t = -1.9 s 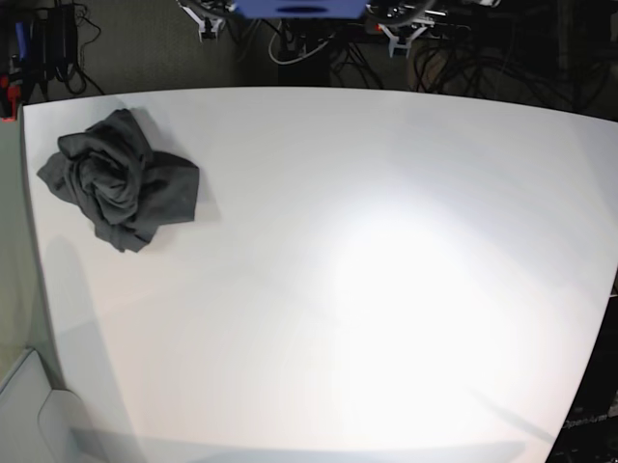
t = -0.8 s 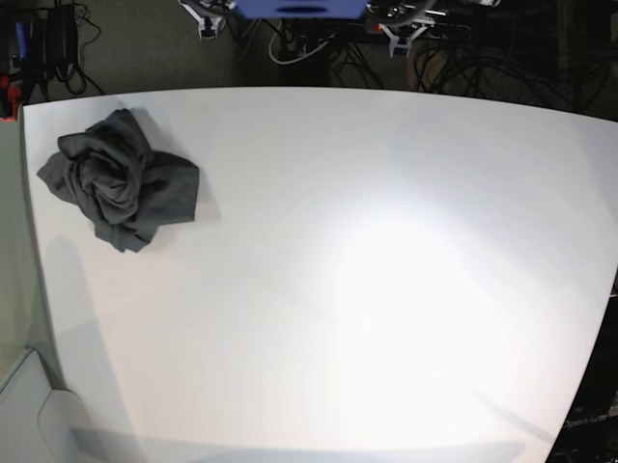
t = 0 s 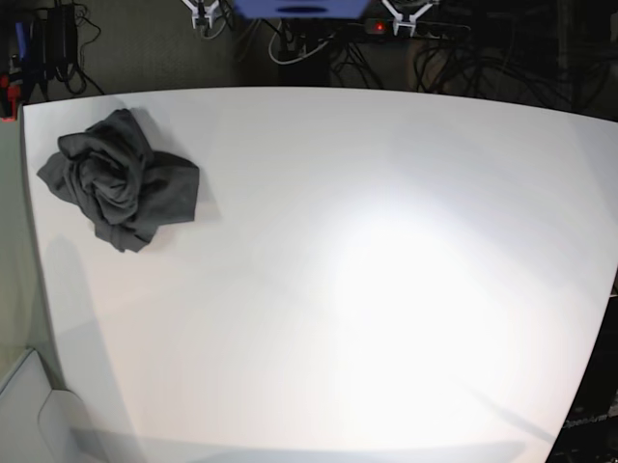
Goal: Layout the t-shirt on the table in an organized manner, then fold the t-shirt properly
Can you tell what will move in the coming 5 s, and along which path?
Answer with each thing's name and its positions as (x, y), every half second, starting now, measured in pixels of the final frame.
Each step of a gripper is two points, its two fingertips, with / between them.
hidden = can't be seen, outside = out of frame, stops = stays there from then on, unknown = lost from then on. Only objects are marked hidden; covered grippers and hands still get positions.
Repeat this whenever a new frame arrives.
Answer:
robot's left gripper: outside outside (407, 10)/(406, 10) (435, 39)/(435, 39) (488, 68)/(488, 68) (519, 93)/(519, 93) (568, 123)/(553, 127) (554, 125)/(538, 130) (542, 133)/(526, 137) stops
robot's right gripper: outside outside (180, 0)/(179, 0) (175, 42)/(173, 42) (126, 90)/(124, 90) (120, 120)/(104, 121) (126, 139)/(111, 141) (115, 152)/(100, 155) (123, 152)/(98, 159) (124, 152)/(101, 158) (129, 144)/(106, 149)

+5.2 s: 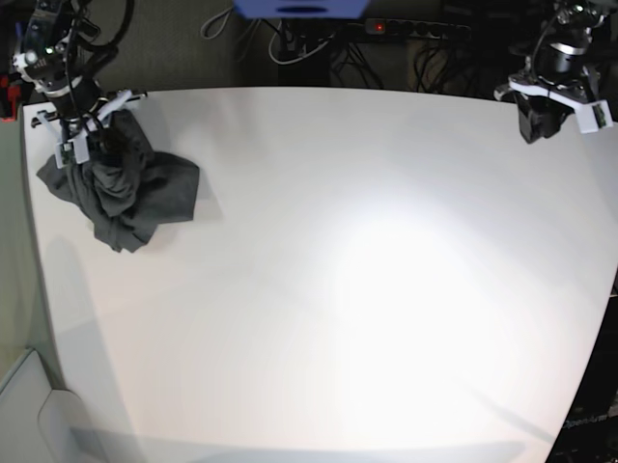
dark grey t-shirt: (120, 181) (127, 191) (124, 202) (109, 198) (108, 199) (108, 199) (109, 199) (115, 203) (107, 233) (73, 301) (99, 300)
robot's right gripper: (118, 148)/(115, 148) (107, 188)/(104, 189) (60, 313)/(58, 313) (83, 297)/(81, 298) (88, 240)/(57, 247) (129, 200)/(98, 208) (140, 191)/(112, 197) (168, 198)/(141, 203) (131, 269)/(126, 271) (49, 390)/(44, 391) (72, 392)/(67, 394)

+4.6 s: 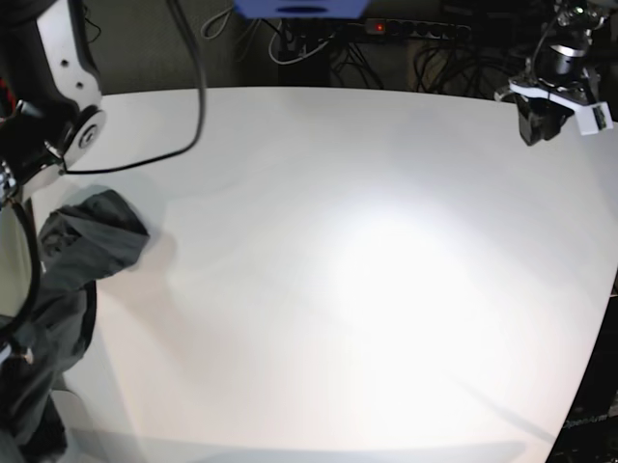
dark grey t-shirt: (58, 318) (113, 293) (127, 296) (134, 303) (121, 327) (165, 330) (192, 312) (211, 289) (224, 270) stops
robot's left gripper: (543, 139)/(527, 142) (542, 139)/(527, 143) (543, 142)/(527, 146) (544, 140)/(528, 144) (544, 141)/(528, 145) (544, 141)/(528, 145) (544, 145)/(529, 149) (543, 139)/(528, 143) (542, 140)/(527, 143) (543, 154)/(527, 158) (542, 153)/(527, 157)
robot's right gripper: (5, 413)/(0, 413) (130, 341)/(127, 343) (128, 381)/(126, 383) (48, 461)/(45, 461) outside outside outside (308, 421)/(280, 451) (210, 318)/(184, 340) (191, 216)/(169, 226) (209, 202)/(189, 208)

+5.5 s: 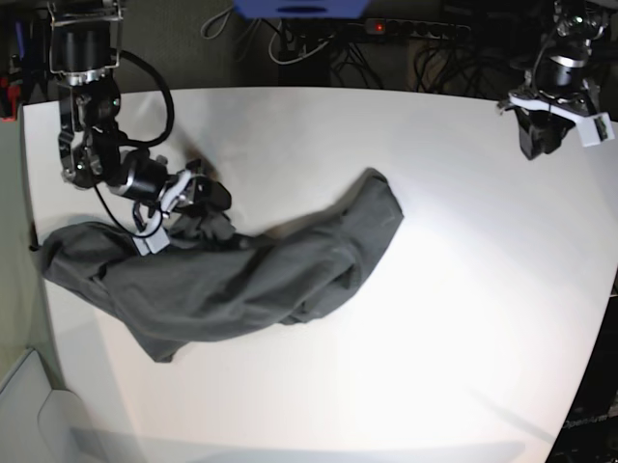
dark grey t-shirt: (224, 270) (224, 267) (224, 263) (222, 254) (221, 247) stops
robot's left gripper: (543, 153)/(527, 157) (544, 153)/(528, 157) (544, 154)/(528, 158) (544, 154)/(528, 158) (544, 153)/(529, 157) (545, 153)/(529, 157) (546, 163)/(530, 167) (545, 162)/(530, 166) (545, 165)/(530, 170) (410, 292)/(392, 293) (351, 278)/(335, 279)
robot's right gripper: (228, 201)/(209, 206) (221, 210)/(211, 213) (203, 189)/(201, 190) (155, 220)/(153, 221) (108, 394)/(105, 395) (136, 269)/(124, 275) (167, 175)/(141, 184) (158, 170)/(132, 178) (175, 176)/(150, 181) stops

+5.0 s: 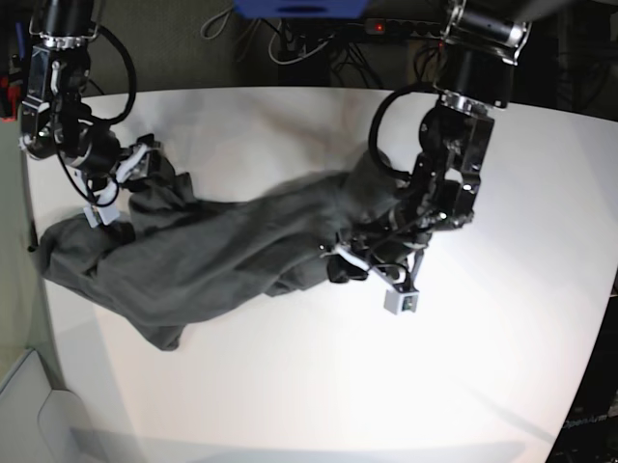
dark grey t-shirt: (219, 245) (219, 245) (219, 245) (231, 247) (256, 251) (300, 249) (300, 249) (300, 249) (301, 249) (301, 249) (296, 253)
robot's left gripper: (351, 278)/(335, 279) (346, 267)/(329, 266) (348, 261)/(333, 261) (389, 269)/(388, 270) (457, 314)/(455, 315) (471, 310)/(469, 311) (477, 290)/(450, 299) (502, 259)/(466, 267) (520, 209)/(484, 217) (519, 211)/(484, 219) (513, 218)/(478, 227)
robot's right gripper: (174, 175)/(151, 179) (174, 175)/(151, 180) (174, 175)/(151, 179) (148, 179)/(146, 179) (88, 242)/(86, 243) (90, 188)/(88, 188) (95, 215)/(77, 224) (92, 247)/(68, 252) (138, 260)/(116, 266) (142, 259)/(121, 262) (127, 261)/(125, 261)

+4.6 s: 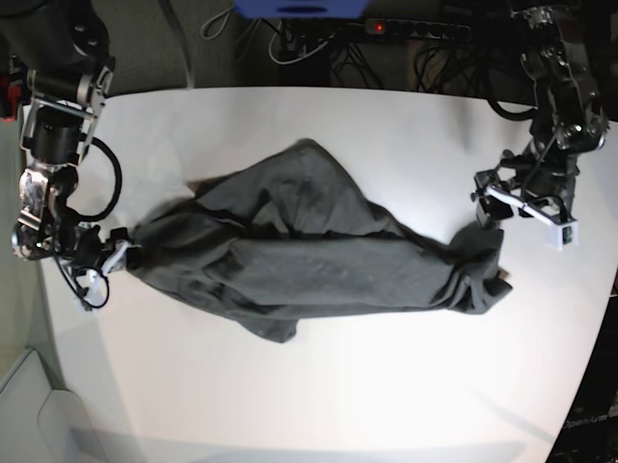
dark grey t-shirt: (301, 249) (295, 254) (238, 259) (238, 273) (238, 287) (240, 287) (241, 286) (241, 286) (242, 286) (242, 280) (240, 274)
robot's left gripper: (519, 216)/(484, 224) (514, 218)/(479, 227) (509, 218)/(475, 227) (510, 210)/(475, 219) (510, 207)/(475, 216) (510, 205)/(474, 214) (508, 222)/(472, 231) (503, 225)/(468, 235) (504, 208)/(469, 217) (504, 202)/(469, 211) (494, 212)/(458, 220)
robot's right gripper: (142, 259)/(122, 262) (101, 283)/(99, 284) (33, 375)/(31, 375) (55, 441)/(53, 442) outside (116, 427)/(83, 428) (133, 249)/(96, 265) (118, 213)/(85, 221) (151, 191)/(129, 196) (169, 177)/(168, 178) (231, 146)/(229, 147)

